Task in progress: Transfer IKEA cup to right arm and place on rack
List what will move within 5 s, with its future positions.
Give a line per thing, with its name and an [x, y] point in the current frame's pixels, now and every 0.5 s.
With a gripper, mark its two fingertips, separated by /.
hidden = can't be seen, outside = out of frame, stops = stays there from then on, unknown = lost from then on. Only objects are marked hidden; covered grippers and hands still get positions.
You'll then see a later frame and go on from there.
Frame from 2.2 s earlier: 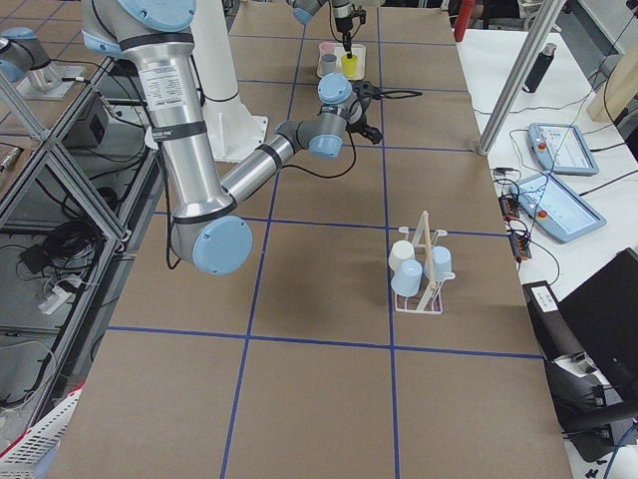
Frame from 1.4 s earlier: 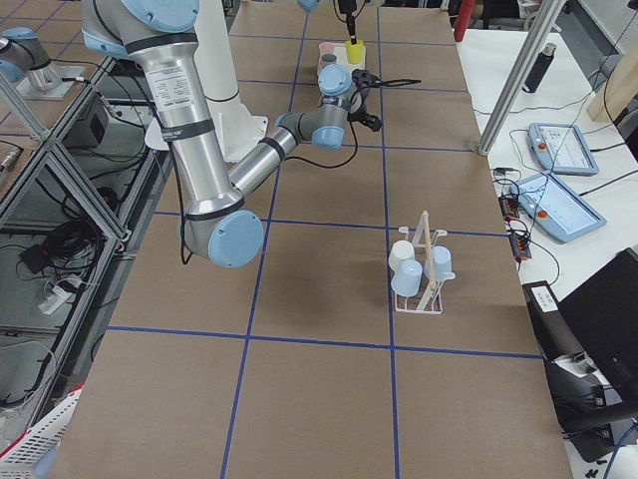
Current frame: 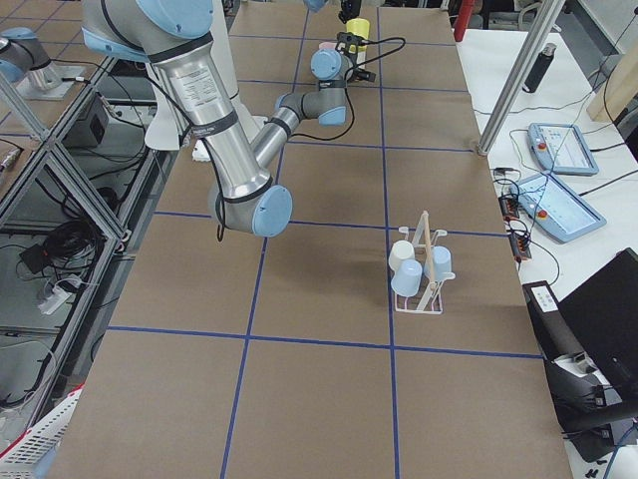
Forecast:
yellow cup: [358, 34] [358, 35] [357, 37] [357, 38] [357, 39] [358, 39] [359, 40] [370, 46] [386, 57] [393, 76] [394, 105]
robot's left gripper: [354, 32]/[354, 32] [352, 37]/[352, 37] [351, 37]/[351, 37] [351, 38]/[351, 38] [351, 38]/[352, 38] [351, 38]/[352, 38] [349, 40]/[354, 35] [352, 36]/[362, 25] [359, 30]/[364, 25] [362, 17]/[364, 19] [362, 13]/[361, 17]
robot's right gripper: [346, 71]/[369, 77] [347, 60]/[370, 63] [345, 55]/[368, 57] [344, 52]/[367, 52] [344, 52]/[365, 51] [347, 52]/[364, 51] [349, 52]/[366, 51] [360, 58]/[376, 57] [378, 70]/[395, 70] [385, 89]/[402, 86] [388, 120]/[407, 114]

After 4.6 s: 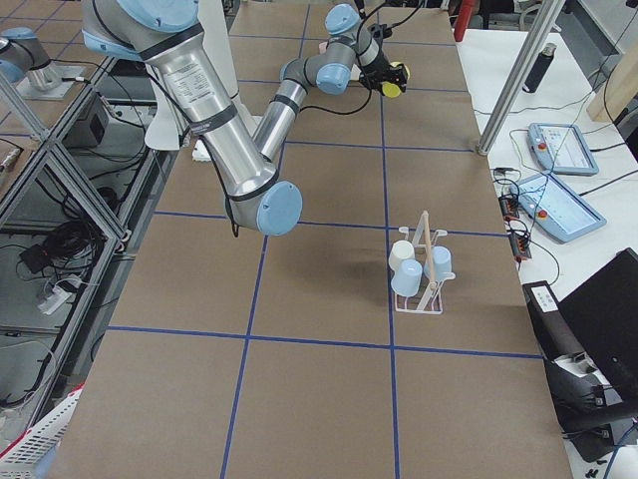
yellow cup: [394, 80] [394, 112] [394, 141] [394, 162] [395, 184] [395, 201] [397, 206] [399, 211] [401, 217] [400, 225] [399, 233]
robot's right gripper: [385, 94]/[403, 91] [388, 127]/[407, 120] [384, 153]/[405, 144] [383, 178]/[404, 168] [387, 195]/[408, 185] [389, 206]/[409, 197] [391, 219]/[411, 209] [393, 220]/[413, 210] [395, 221]/[415, 212] [398, 226]/[418, 216] [395, 230]/[422, 217]

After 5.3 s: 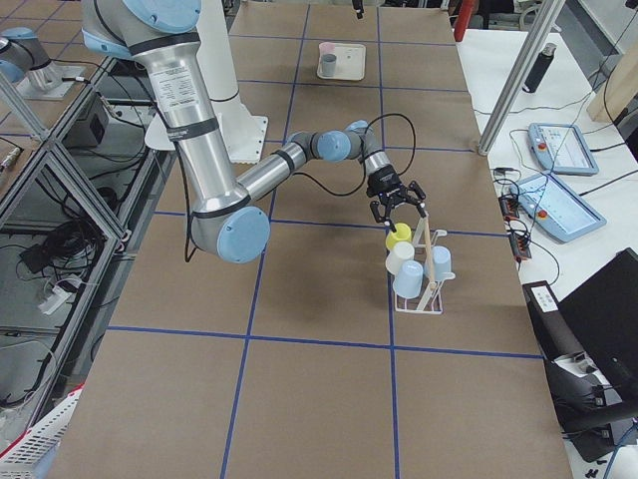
robot's left gripper: [362, 13]/[360, 18] [362, 12]/[360, 17] [362, 12]/[360, 17] [361, 14]/[359, 20] [357, 15]/[356, 21] [353, 18]/[351, 25] [340, 29]/[337, 38] [333, 33]/[330, 42] [329, 39]/[326, 46] [328, 43]/[326, 47] [327, 45]/[327, 45]
robot's right gripper: [396, 232]/[423, 218] [398, 213]/[424, 198] [386, 186]/[413, 174] [383, 146]/[405, 142] [375, 131]/[393, 132] [363, 123]/[381, 129] [357, 115]/[375, 125] [360, 104]/[378, 116] stops

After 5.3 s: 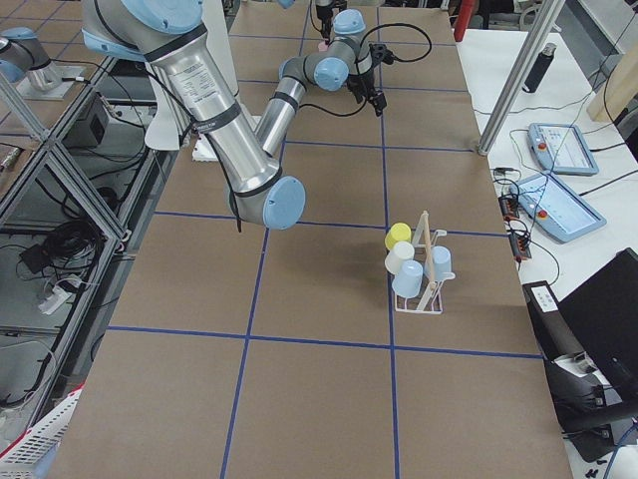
pink cup: [327, 51] [340, 42] [353, 34] [360, 25] [362, 21] [358, 28] [353, 34] [353, 37] stops
robot's left gripper: [328, 43]/[328, 43] [340, 27]/[340, 27] [352, 22]/[352, 22] [362, 18]/[362, 18] [362, 10]/[362, 10] [357, 19]/[358, 19] [350, 32]/[350, 32] [349, 37]/[349, 36] stops
robot's right gripper: [360, 103]/[378, 114] [361, 101]/[379, 112] [362, 94]/[382, 105] [358, 90]/[379, 99] [352, 83]/[375, 89] [346, 75]/[370, 78] [340, 67]/[363, 69] [338, 63]/[362, 64] [340, 61]/[363, 60] stops

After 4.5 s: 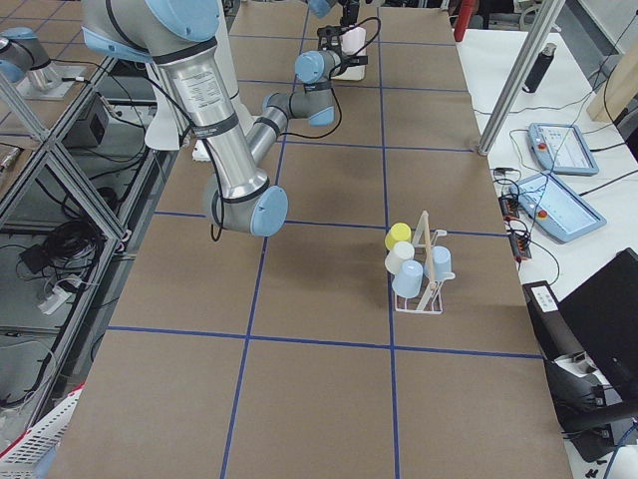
pink cup: [353, 41] [354, 42] [354, 43] [354, 44] [354, 46] [362, 49] [374, 56] [398, 90] [421, 123] [445, 157] [465, 199]
robot's left gripper: [351, 40]/[351, 39] [351, 40]/[352, 40] [352, 41]/[352, 41] [352, 41]/[352, 40] [351, 41]/[355, 35] [356, 38]/[363, 27] [364, 35]/[369, 30] [362, 23]/[363, 25] [356, 19]/[354, 23] stops
robot's right gripper: [340, 60]/[363, 59] [340, 57]/[363, 56] [340, 57]/[363, 55] [345, 56]/[362, 55] [346, 57]/[363, 56] [352, 58]/[368, 58] [364, 65]/[381, 65] [384, 88]/[401, 86] [409, 131]/[429, 122] [440, 172]/[461, 155] [467, 213]/[486, 194]

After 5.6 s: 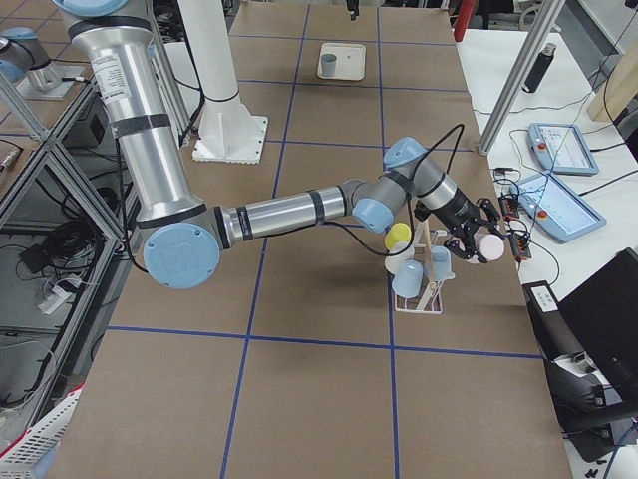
pink cup: [487, 246] [482, 254] [476, 262] [470, 268] [465, 273] [462, 276] [460, 278] [455, 281] [447, 286] stops
robot's right gripper: [485, 259]/[500, 239] [477, 268]/[493, 249] [472, 275]/[488, 256] [465, 282]/[481, 264] [461, 287]/[477, 269] [458, 291]/[474, 273] [456, 290]/[471, 273] [453, 292]/[468, 274] [447, 290]/[467, 267] [449, 284]/[469, 259] [446, 254]/[469, 231]

